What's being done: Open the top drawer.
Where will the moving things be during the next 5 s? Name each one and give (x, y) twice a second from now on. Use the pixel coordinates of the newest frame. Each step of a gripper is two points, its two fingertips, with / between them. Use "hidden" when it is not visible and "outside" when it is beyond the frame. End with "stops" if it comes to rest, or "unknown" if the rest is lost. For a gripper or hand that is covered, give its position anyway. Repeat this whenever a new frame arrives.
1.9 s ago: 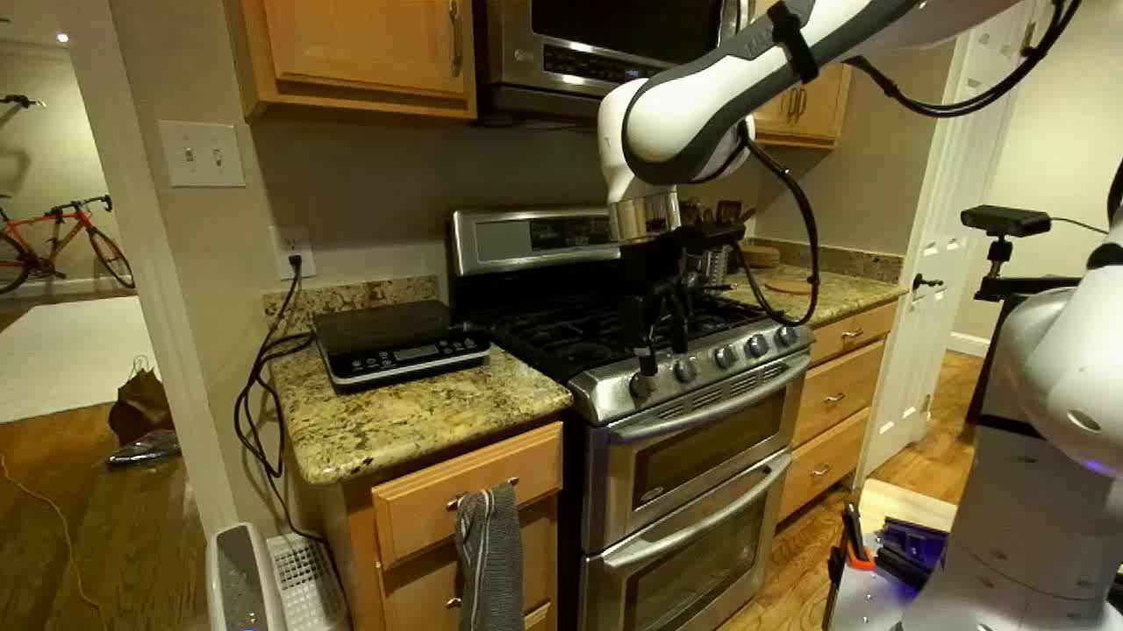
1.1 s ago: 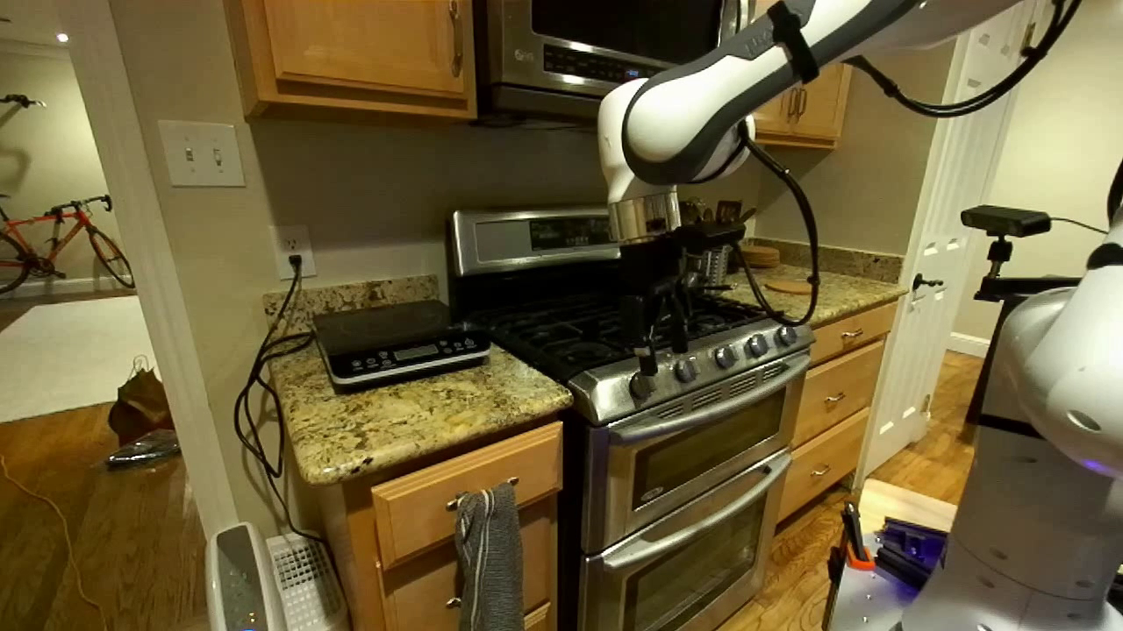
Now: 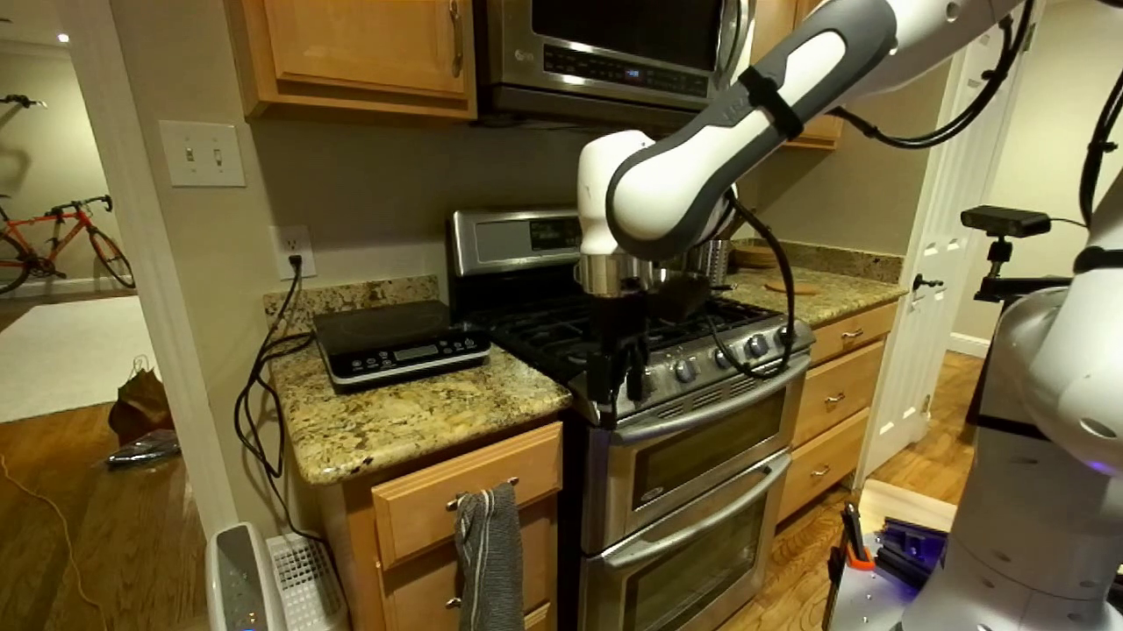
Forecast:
gripper: (633, 398)/(610, 424) (618, 420)/(600, 454) (613, 423)/(596, 457) (569, 449)/(557, 492) (561, 461)/(553, 507) (549, 464)/(545, 513) (518, 488)/(520, 541) (502, 488)/(507, 542) (498, 488)/(503, 541) (483, 501)/(492, 555) (473, 488)/(487, 542)

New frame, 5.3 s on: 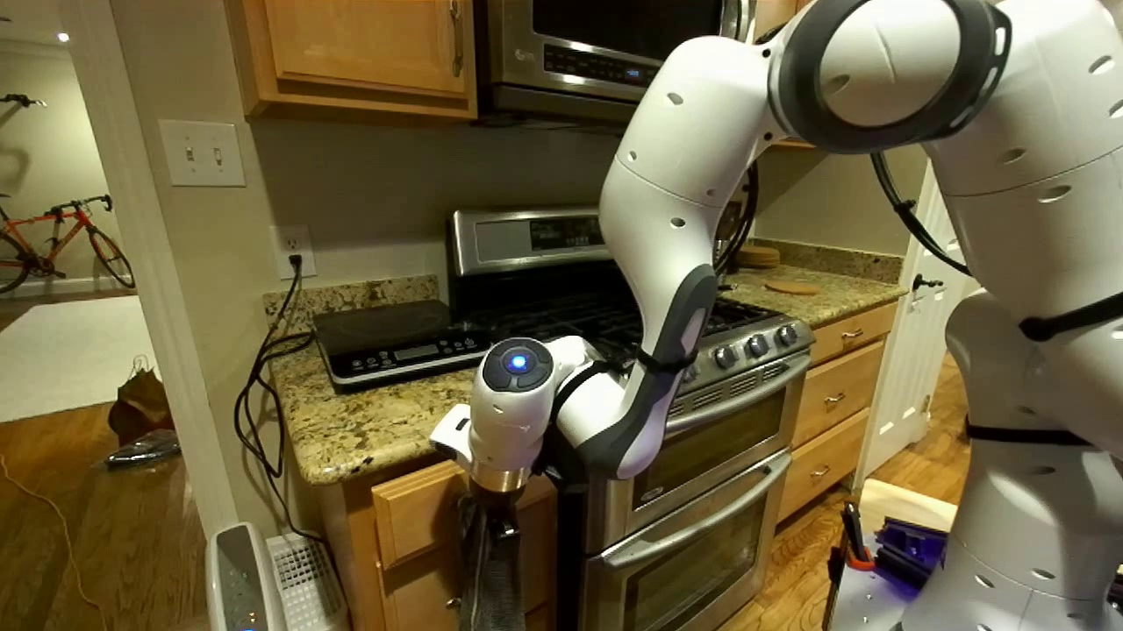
wooden drawer with metal handle: (469, 489) (469, 489) (469, 489) (469, 489) (469, 489) (469, 489) (469, 490) (471, 495) (474, 501) (474, 503) (482, 514)
gray dish towel: (491, 561) (491, 561) (491, 561) (491, 561) (489, 561) (488, 561) (489, 562) (493, 566) (497, 570) (498, 571) (514, 578)
gripper: (482, 495)/(497, 549) (476, 480)/(495, 531) (481, 485)/(501, 536) (485, 488)/(505, 539) (485, 493)/(496, 524) (485, 495)/(489, 507) (485, 495)/(489, 507) (491, 502)/(495, 514) (494, 505)/(497, 517) (493, 505)/(497, 517) (506, 520)/(510, 533)

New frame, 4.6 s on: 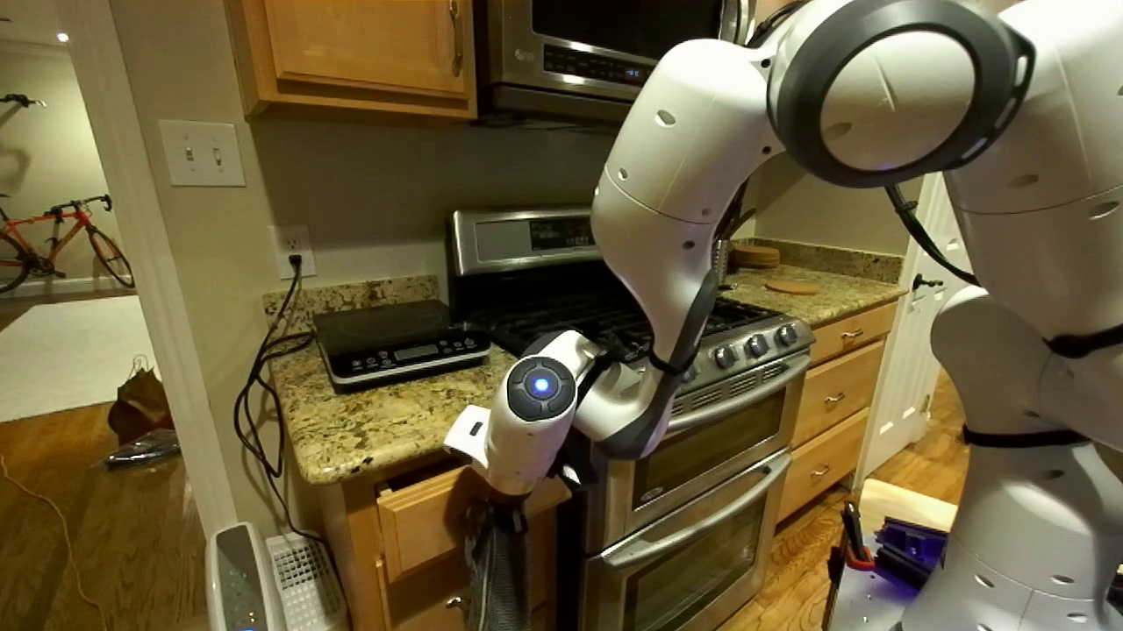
wooden drawer with metal handle: (474, 503) (484, 516) (494, 528) (502, 538) (502, 538) (502, 538) (502, 538) (502, 538) (503, 540) (515, 551) (524, 560)
gray dish towel: (498, 571) (518, 580) (537, 590) (553, 598) (553, 598) (553, 598) (553, 598) (553, 598) (556, 601) (576, 614) hidden
gripper: (494, 506)/(498, 518) (511, 526)/(515, 539) (538, 560)/(544, 574) (545, 569)/(564, 607) (523, 559)/(559, 629) (514, 524)/(553, 592) (519, 489)/(553, 550) (525, 503)/(557, 562) (533, 529)/(566, 589) (539, 560)/(580, 620) (561, 609)/outside

